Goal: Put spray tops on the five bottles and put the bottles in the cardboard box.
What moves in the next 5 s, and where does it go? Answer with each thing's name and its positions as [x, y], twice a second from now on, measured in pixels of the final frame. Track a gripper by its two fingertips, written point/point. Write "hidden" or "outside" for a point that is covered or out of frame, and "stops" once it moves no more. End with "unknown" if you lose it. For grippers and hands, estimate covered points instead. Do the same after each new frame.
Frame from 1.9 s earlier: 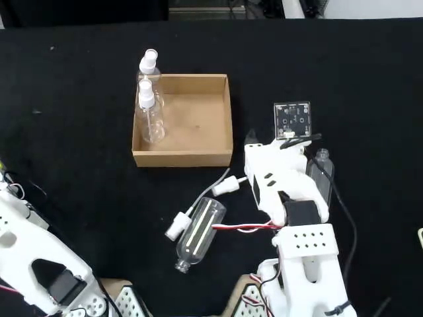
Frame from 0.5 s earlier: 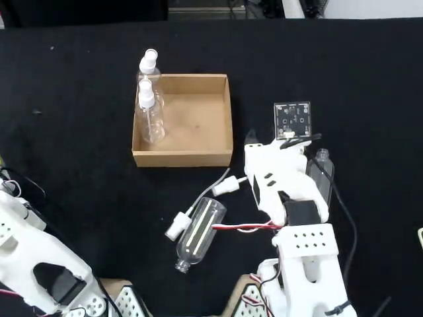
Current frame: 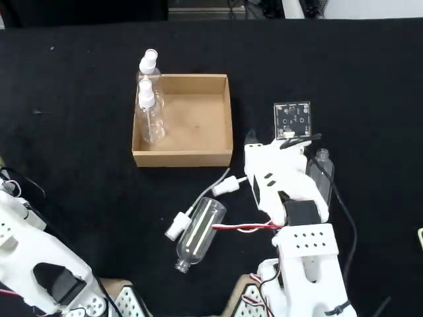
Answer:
clear bottle with white spray top: hidden hidden hidden hidden hidden hidden hidden hidden hidden [16, 102] [91, 101]
left gripper: outside outside outside outside outside outside outside outside outside [0, 94]/[40, 83] [76, 92]/[116, 90]

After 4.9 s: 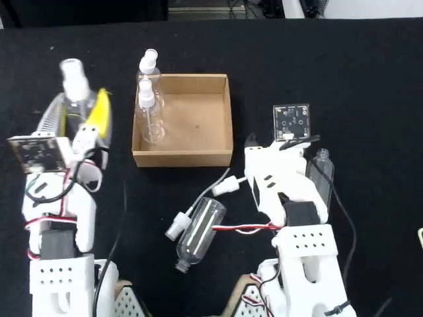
clear bottle with white spray top: [79, 102] [140, 100] [181, 98] [190, 96] [186, 97] [185, 92] [200, 91] [193, 103] [192, 108] [191, 112] [192, 112]
left gripper: [63, 93]/[103, 89] [127, 87]/[166, 92] [170, 83]/[206, 94] [180, 84]/[213, 94] [175, 76]/[208, 85] [174, 74]/[207, 80] [191, 75]/[222, 82] [182, 89]/[213, 95] [181, 93]/[211, 99] [181, 97]/[210, 102] [182, 98]/[210, 104]
right gripper: [251, 133]/[254, 133] [259, 130]/[262, 130] [269, 125]/[273, 126] [286, 120]/[289, 121] [286, 120]/[289, 121] [289, 121]/[293, 121] [304, 123]/[307, 123] stops

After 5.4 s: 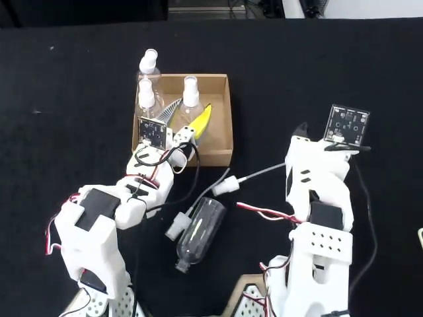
left gripper: [182, 98]/[211, 104] [184, 100]/[213, 108] [184, 101]/[216, 110] [184, 101]/[221, 113] [176, 98]/[215, 108] [166, 110]/[206, 121] [137, 121]/[165, 127] [108, 132]/[124, 134] [91, 139]/[99, 138] stops
right gripper: [303, 122]/[307, 123] [303, 122]/[307, 123] [303, 122]/[307, 123] [303, 122]/[307, 123] [303, 122]/[307, 123] [303, 122]/[307, 123] [262, 135]/[265, 135] [220, 148]/[224, 146] [195, 153]/[199, 151] [194, 147]/[198, 145] [193, 142]/[198, 140]

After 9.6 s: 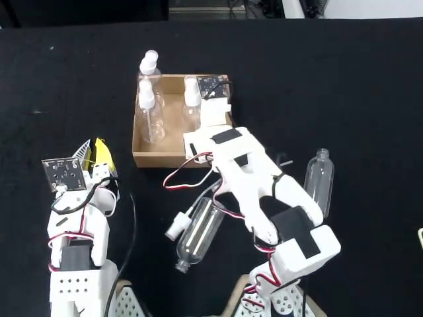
clear bottle with white spray top: [193, 111] [193, 109] [193, 107] [192, 104] [192, 104] [192, 104] [192, 102] [191, 101] [192, 96] stops
right gripper: [199, 139]/[204, 137] [199, 138]/[203, 136] [198, 137]/[203, 135] [198, 135]/[202, 133] [197, 135]/[202, 133] [197, 134]/[202, 132] [197, 132]/[201, 130] [196, 131]/[200, 129] [196, 127]/[201, 125] stops

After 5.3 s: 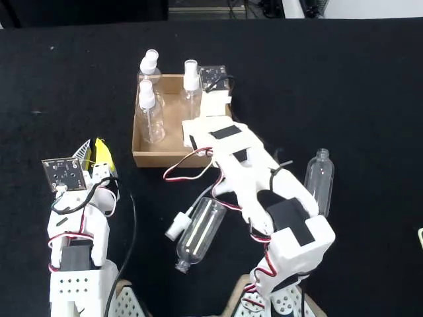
clear bottle with white spray top: [191, 95] [189, 92] [188, 90] [187, 87] [186, 84] stops
left gripper: [90, 139]/[97, 138] [90, 139]/[97, 138] [90, 139]/[97, 138] [90, 139]/[97, 138] [90, 139]/[97, 138] [90, 139]/[97, 138] [90, 139]/[97, 138] [90, 139]/[97, 138] [90, 139]/[97, 138] [90, 139]/[97, 138] [76, 146]/[83, 144]
right gripper: [196, 125]/[201, 123] [194, 120]/[199, 118] [193, 120]/[198, 118] [191, 117]/[196, 115] [190, 114]/[195, 112] [189, 112]/[193, 110] [188, 112]/[193, 110] [188, 111]/[193, 109] [189, 109]/[194, 107] [217, 130]/[220, 127] [238, 188]/[239, 185]

